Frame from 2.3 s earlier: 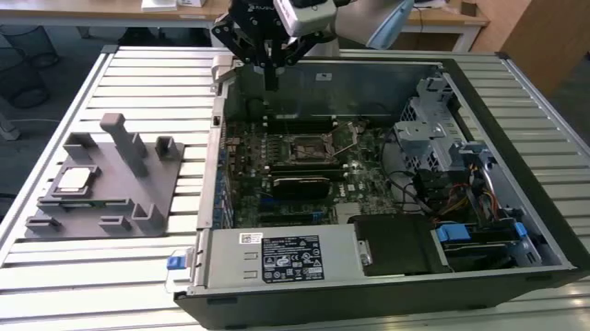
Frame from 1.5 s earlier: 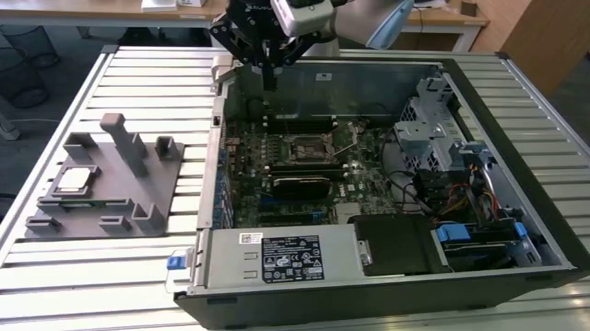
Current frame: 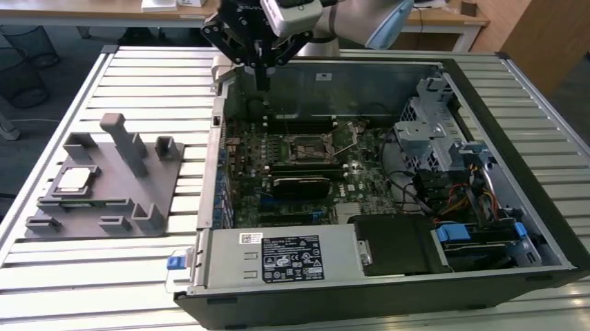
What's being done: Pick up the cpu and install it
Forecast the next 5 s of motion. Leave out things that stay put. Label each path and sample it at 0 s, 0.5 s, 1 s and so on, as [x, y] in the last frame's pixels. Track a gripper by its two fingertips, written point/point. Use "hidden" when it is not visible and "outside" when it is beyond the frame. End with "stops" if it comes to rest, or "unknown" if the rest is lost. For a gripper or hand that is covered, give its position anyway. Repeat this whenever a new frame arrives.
gripper: [264, 94]/[263, 94] [261, 94]/[261, 94] [258, 94]/[258, 94] [256, 94]/[256, 94] [253, 94]/[252, 94] [250, 94]/[249, 94] [247, 94]/[246, 94] [244, 94]/[244, 94] [242, 95]/[241, 95] [239, 95]/[238, 95] [236, 95]/[236, 95]

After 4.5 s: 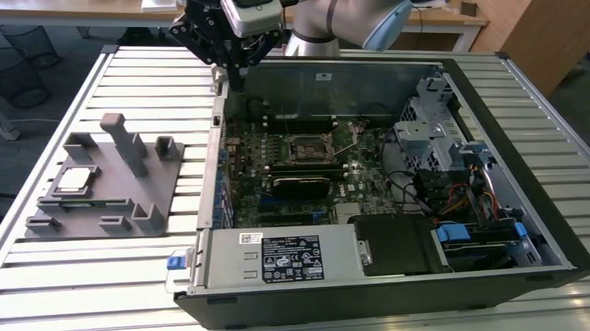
gripper: [239, 95]/[238, 95] [236, 95]/[236, 95] [233, 95]/[233, 95] [230, 95]/[230, 95] [228, 95]/[227, 95] [225, 95]/[224, 95] [222, 95]/[221, 95] [219, 95]/[218, 95] [217, 95]/[216, 95] [214, 95]/[214, 95] [212, 96]/[211, 96]

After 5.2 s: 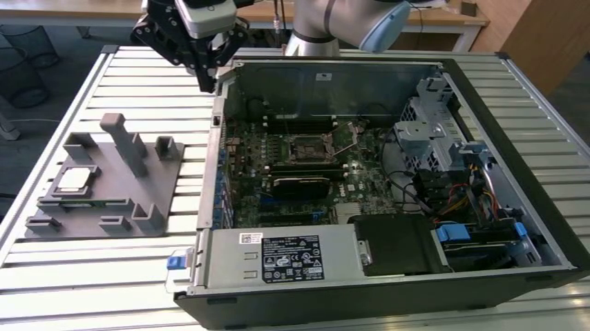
gripper: [211, 96]/[210, 96] [208, 96]/[207, 96] [205, 96]/[205, 96] [201, 96]/[201, 96] [195, 96]/[194, 96] [189, 96]/[188, 96] [184, 97]/[184, 97] [179, 97]/[179, 97] [175, 97]/[174, 97] [170, 97]/[170, 97] [166, 97]/[166, 97]

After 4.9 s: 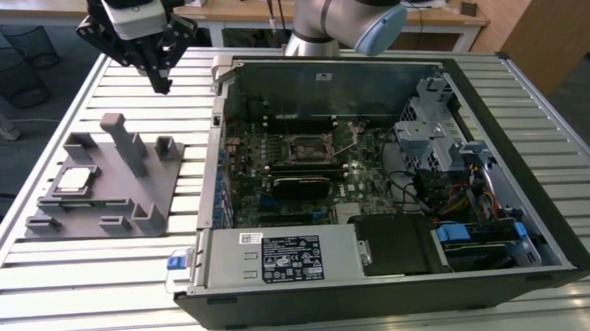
gripper: [167, 97]/[166, 97] [163, 98]/[162, 98] [158, 98]/[158, 98] [153, 98]/[153, 98] [147, 98]/[147, 98] [141, 98]/[140, 98] [132, 99]/[132, 99] [124, 99]/[124, 99] [112, 101]/[111, 101] [100, 104]/[99, 104] [92, 106]/[91, 106]

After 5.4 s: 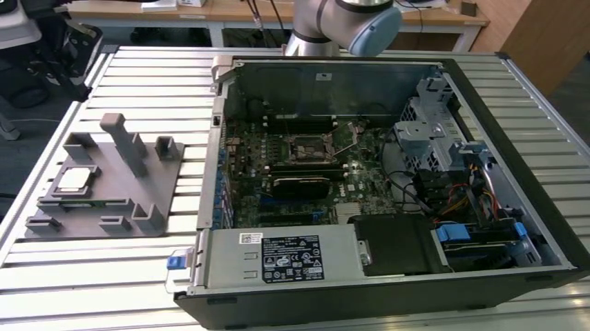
gripper: [87, 106]/[86, 106] [80, 107]/[79, 107] [73, 108]/[72, 108] [67, 109]/[66, 109] [59, 111]/[58, 111] [49, 115]/[48, 115] [40, 119]/[40, 119] [34, 120]/[33, 120] [30, 121]/[30, 120] stops

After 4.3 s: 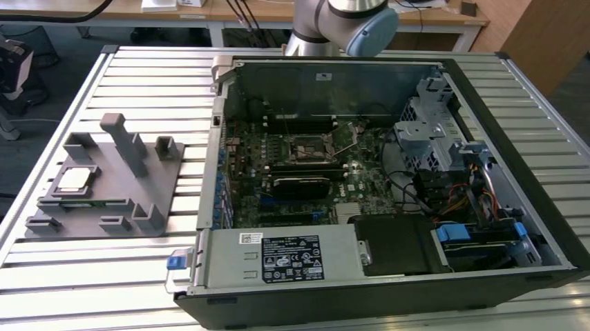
gripper: [29, 121]/[28, 121] [28, 122]/[27, 122] [27, 125]/[27, 125] [28, 127]/[28, 127] [29, 131]/[29, 131] [30, 134]/[30, 134] [34, 135]/[29, 134] [43, 136]/[22, 135] [50, 137]/[16, 136] [54, 134]/[18, 133] [54, 134]/[18, 133]

